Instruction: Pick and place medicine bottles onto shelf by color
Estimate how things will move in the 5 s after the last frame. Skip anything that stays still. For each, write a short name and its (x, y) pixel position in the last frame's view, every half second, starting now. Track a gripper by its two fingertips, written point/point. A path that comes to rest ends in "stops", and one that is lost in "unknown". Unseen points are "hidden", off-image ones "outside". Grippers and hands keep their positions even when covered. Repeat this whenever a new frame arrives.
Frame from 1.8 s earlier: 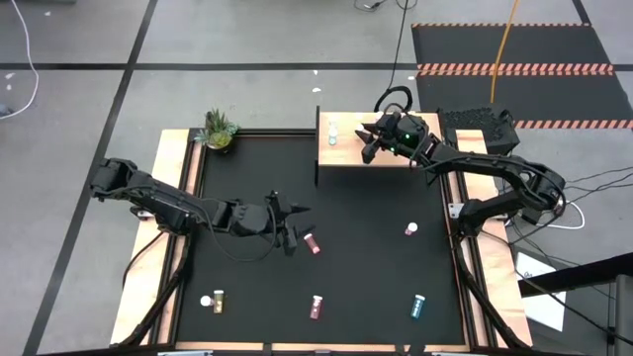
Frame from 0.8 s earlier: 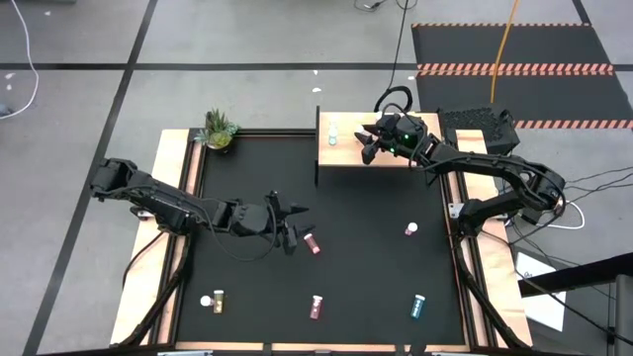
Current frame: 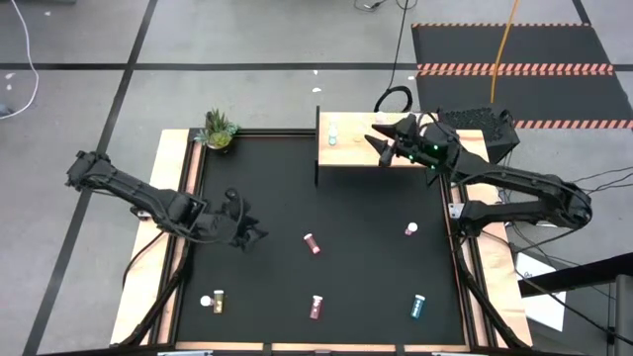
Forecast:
magenta bottle with white cap: (207, 302) (207, 302) (207, 302) (207, 302) (207, 302) (207, 302) (207, 302) (208, 303) (209, 300) (217, 293) (241, 273)
robot's left gripper: (260, 222)/(269, 233) (253, 230)/(263, 240) (243, 241)/(251, 253) (204, 283)/(201, 300) (197, 289)/(188, 309) (209, 287)/(201, 305) (210, 292)/(203, 309) (211, 298)/(207, 307) (212, 291)/(206, 305) (212, 293)/(210, 300) (241, 272)/(239, 280)
robot's right gripper: (365, 135)/(371, 127) (362, 181)/(366, 171) (372, 245)/(377, 236) (345, 289)/(349, 279) (342, 285)/(346, 275) (340, 287)/(344, 277) (339, 286)/(343, 276) (339, 286)/(343, 276) (339, 286)/(343, 277) (339, 285)/(343, 276) (354, 264)/(359, 254)

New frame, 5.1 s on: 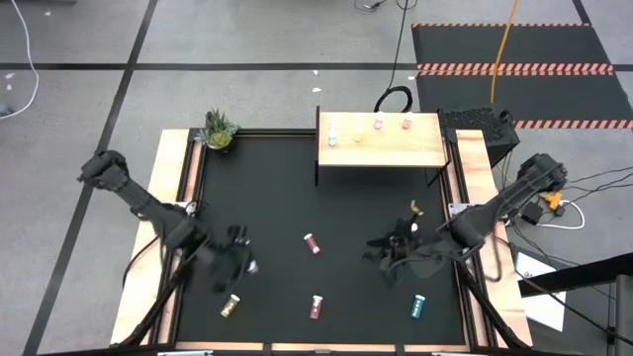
magenta bottle with white cap: (250, 265) (271, 223) (334, 168) (369, 133) (371, 155) (367, 161) (368, 161) (370, 157) (372, 150) (375, 143) (368, 145)
robot's left gripper: (251, 263)/(249, 272) (274, 220)/(273, 230) (333, 160)/(335, 169) (368, 127)/(372, 134) (370, 147)/(371, 154) (366, 155)/(367, 163) (366, 155)/(367, 163) (364, 137)/(365, 157) (376, 143)/(371, 169) (380, 142)/(377, 158) (378, 144)/(377, 151)
robot's right gripper: (362, 255)/(367, 246) (377, 227)/(382, 217) (392, 236)/(398, 227) (407, 202)/(413, 195) (390, 162)/(397, 149) (366, 164)/(371, 150) (363, 166)/(365, 159) (365, 157)/(367, 152) (372, 146)/(372, 139) stops

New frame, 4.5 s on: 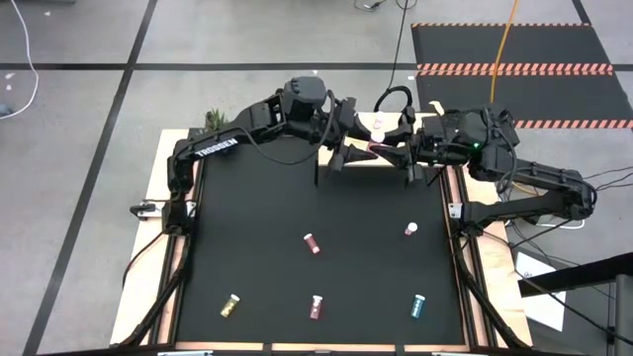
magenta bottle with white cap: (375, 143) (368, 145) (361, 147) (358, 147) (364, 142) (374, 133) stops
robot's left gripper: (380, 142)/(377, 158) (378, 144)/(377, 151) (372, 147)/(371, 156) (367, 151)/(366, 159) (368, 148)/(367, 157) (347, 119)/(353, 141) (337, 110)/(342, 138) (338, 103)/(343, 130) (338, 94)/(343, 122) (334, 87)/(342, 114) (300, 90)/(314, 114)
robot's right gripper: (372, 145)/(372, 137) (371, 145)/(370, 136) (375, 144)/(375, 128) (366, 147)/(366, 134) (367, 144)/(367, 136) (370, 127)/(373, 120) (380, 129)/(385, 124) (376, 129)/(380, 125) (374, 130)/(379, 125) (373, 128)/(381, 121) (386, 125)/(394, 118)

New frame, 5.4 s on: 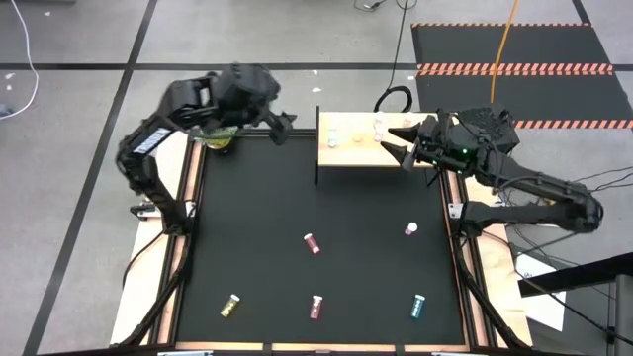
red bottle with white cap: (312, 243) (312, 243) (312, 243) (312, 243) (312, 243) (312, 244) (316, 245) (323, 243) (338, 219) (382, 172) (407, 141)
robot's left gripper: (280, 98)/(298, 118) (265, 129)/(287, 143) (270, 180)/(291, 193) (241, 167)/(262, 181) (233, 168)/(254, 182) (233, 169)/(254, 183) (233, 169)/(254, 183) (233, 169)/(254, 183) (233, 167)/(254, 182) (233, 163)/(254, 177) (239, 162)/(260, 175)
robot's right gripper: (381, 142)/(388, 131) (389, 149)/(395, 139) (348, 211)/(355, 202) (305, 232)/(314, 222) (300, 235)/(310, 226) (304, 238)/(313, 229) (311, 242)/(318, 237) (319, 243)/(325, 238) (324, 224)/(329, 220) (381, 162)/(387, 157) (404, 134)/(411, 130)

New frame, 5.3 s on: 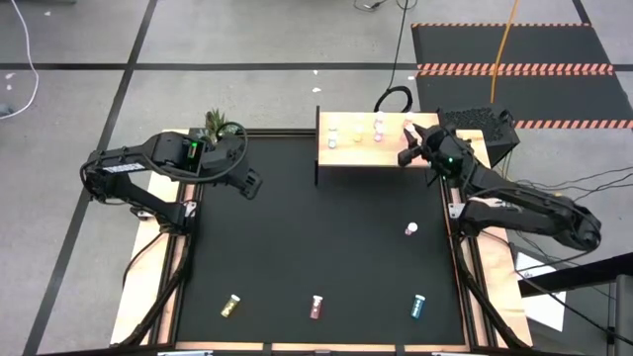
robot's left gripper: (238, 163)/(259, 177) (232, 160)/(253, 175) (232, 158)/(252, 174) (230, 153)/(251, 168) (230, 155)/(251, 169) (224, 159)/(242, 174) (215, 205)/(232, 220) (240, 224)/(252, 242) (249, 206)/(257, 229) stops
robot's right gripper: (404, 130)/(411, 126) (403, 127)/(410, 123) (406, 125)/(412, 122) (404, 129)/(412, 124) (405, 125)/(417, 118) (390, 138)/(400, 126) (361, 176)/(371, 164) (388, 222)/(397, 214) (409, 261)/(418, 254) (420, 292)/(434, 291) (412, 317)/(426, 316)

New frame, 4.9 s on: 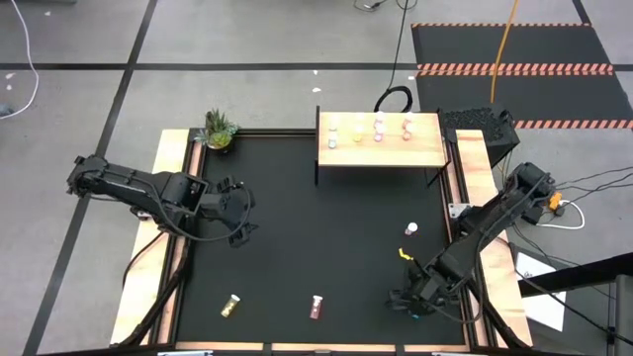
blue bottle with white cap: (417, 307) (417, 307) (415, 306) (399, 287) (365, 244) (341, 209) (336, 192) stops
robot's left gripper: (252, 203)/(258, 226) (253, 203)/(259, 226) (252, 201)/(261, 223) (261, 193)/(271, 214) (312, 200)/(309, 225) (334, 193)/(330, 221) (337, 175)/(336, 204) (337, 175)/(337, 195) (337, 177)/(337, 195) stops
robot's right gripper: (411, 317)/(425, 317) (412, 316)/(426, 315) (416, 308)/(428, 307) (389, 300)/(394, 299) (352, 251)/(354, 247) (337, 207)/(340, 201) (330, 193)/(332, 186) stops

